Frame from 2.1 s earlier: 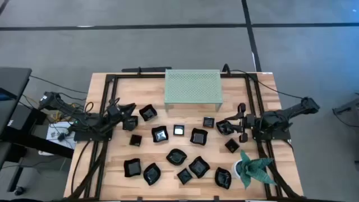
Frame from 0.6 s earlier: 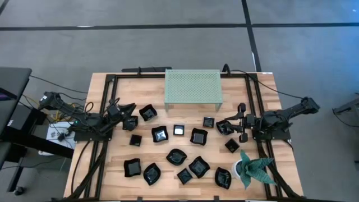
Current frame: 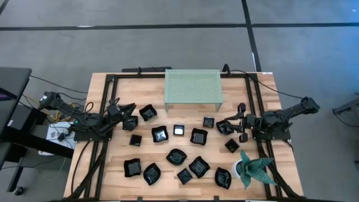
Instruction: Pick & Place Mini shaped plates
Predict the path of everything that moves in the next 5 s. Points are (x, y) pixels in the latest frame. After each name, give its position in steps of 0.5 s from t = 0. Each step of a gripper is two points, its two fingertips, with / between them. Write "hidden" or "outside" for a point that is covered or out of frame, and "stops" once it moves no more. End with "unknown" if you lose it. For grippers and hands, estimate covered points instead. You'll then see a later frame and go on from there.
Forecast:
robot's left gripper: (135, 104)/(136, 105) (135, 104)/(136, 105) (135, 104)/(136, 105) (135, 104)/(136, 105) (135, 104)/(136, 105) (135, 104)/(136, 105) (135, 104)/(136, 105) (136, 104)/(137, 106) (139, 112)/(140, 113) (137, 108)/(138, 111) (140, 108)/(142, 114)
robot's right gripper: (224, 124)/(224, 119) (224, 124)/(224, 119) (224, 124)/(224, 119) (224, 124)/(224, 119) (224, 124)/(224, 119) (224, 124)/(224, 119) (224, 124)/(224, 119) (227, 120)/(227, 115) (227, 121)/(227, 116) (204, 127)/(204, 120) (193, 146)/(193, 139)

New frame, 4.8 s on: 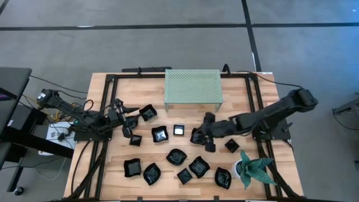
black wavy square dish: (199, 136) hidden hidden hidden hidden hidden hidden hidden hidden (192, 86) (192, 86)
robot's left gripper: (140, 109)/(142, 114) (140, 108)/(142, 114) (140, 108)/(142, 113) (140, 108)/(142, 113) (140, 108)/(142, 113) (140, 108)/(142, 113) (140, 108)/(142, 113) (140, 108)/(142, 113) (140, 108)/(142, 113) (142, 113)/(142, 118) (153, 122)/(153, 126)
robot's right gripper: (196, 139)/(196, 132) (192, 146)/(192, 141) (195, 143)/(195, 138) (194, 144)/(194, 143) (189, 139)/(189, 139) (187, 106)/(187, 105) (189, 91)/(189, 91) (190, 91)/(190, 91) (191, 90)/(191, 88) (195, 102)/(195, 98) (208, 126)/(207, 122)

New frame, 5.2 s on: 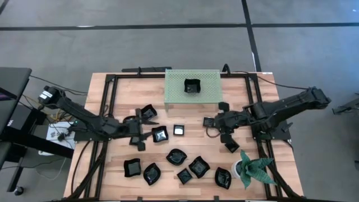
small black square dish: (179, 130) (179, 130) (179, 130) (179, 130) (179, 131) (180, 131) (177, 114) (174, 91) (173, 89) stops
robot's left gripper: (161, 125)/(161, 131) (176, 123)/(176, 130) (177, 130)/(177, 136) (177, 134)/(177, 140) (177, 133)/(177, 136) (178, 136)/(178, 136) (179, 124)/(179, 125) (173, 95)/(173, 96) (171, 93)/(171, 93) (171, 91)/(171, 93) (173, 92)/(174, 96)

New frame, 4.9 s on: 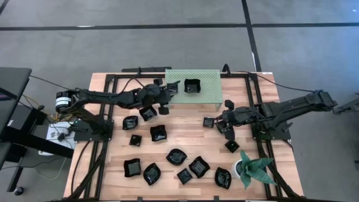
black leaf-shaped dish: (225, 127) (225, 127) (225, 127) (225, 127) hidden hidden (219, 127) (213, 106) (212, 92) (213, 87) (213, 87)
robot's left gripper: (173, 92)/(174, 95) (177, 103)/(177, 107) (176, 102)/(177, 106) (176, 102)/(177, 106) (176, 102)/(177, 106) (176, 102)/(177, 106) (176, 102)/(177, 106) (178, 105)/(178, 110) stops
robot's right gripper: (213, 123)/(213, 119) (206, 117)/(207, 114) (208, 120)/(210, 114) (219, 125)/(222, 120) (220, 136)/(222, 131) (220, 136)/(221, 134) (215, 136)/(215, 136) (207, 117)/(207, 116) (211, 95)/(211, 95) (211, 93)/(211, 93) (208, 95)/(210, 91)

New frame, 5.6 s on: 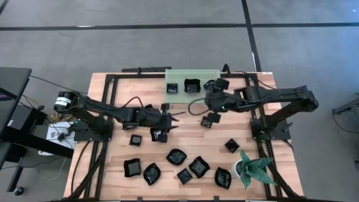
black wavy square dish: (159, 133) (159, 133) (159, 133) (160, 134) (164, 135) (176, 131) (184, 113) (190, 85) (190, 83) (191, 82) (192, 85)
robot's left gripper: (179, 123)/(179, 127) (165, 139)/(165, 144) (157, 139)/(157, 143) (157, 140)/(158, 143) (161, 141)/(161, 141) (174, 141)/(174, 141) (181, 116)/(181, 116) (187, 94)/(187, 94) (190, 87)/(190, 88) (190, 88)/(190, 89) (190, 87)/(191, 91)
robot's right gripper: (206, 102)/(207, 97) (210, 123)/(211, 120) (203, 129)/(203, 125) (203, 127)/(203, 123) (203, 127)/(203, 123) (203, 127)/(203, 123) (204, 126)/(204, 122) (206, 122)/(207, 118) stops

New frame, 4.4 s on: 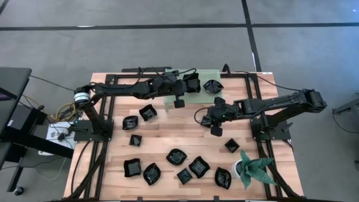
black wavy square dish: (148, 113) (148, 113) (148, 113) (148, 113) hidden (148, 113) (150, 114) (155, 117) (172, 108) (189, 86) (191, 82)
robot's left gripper: (190, 88)/(190, 89) (190, 87)/(190, 90) (194, 103)/(194, 107) (171, 120)/(171, 123) (156, 118)/(157, 121) (151, 117)/(153, 120) (148, 119)/(149, 121) (157, 124)/(157, 124) (172, 116)/(172, 116) (185, 95)/(185, 96) (190, 92)/(190, 93)
robot's right gripper: (206, 121)/(206, 117) (206, 121)/(206, 117) (206, 121)/(206, 117) (206, 121)/(206, 117) (205, 120)/(206, 117) (205, 120)/(206, 117) (205, 120)/(206, 117) (205, 120)/(205, 117) (200, 122)/(201, 119) (204, 130)/(204, 126) (209, 124)/(209, 120)

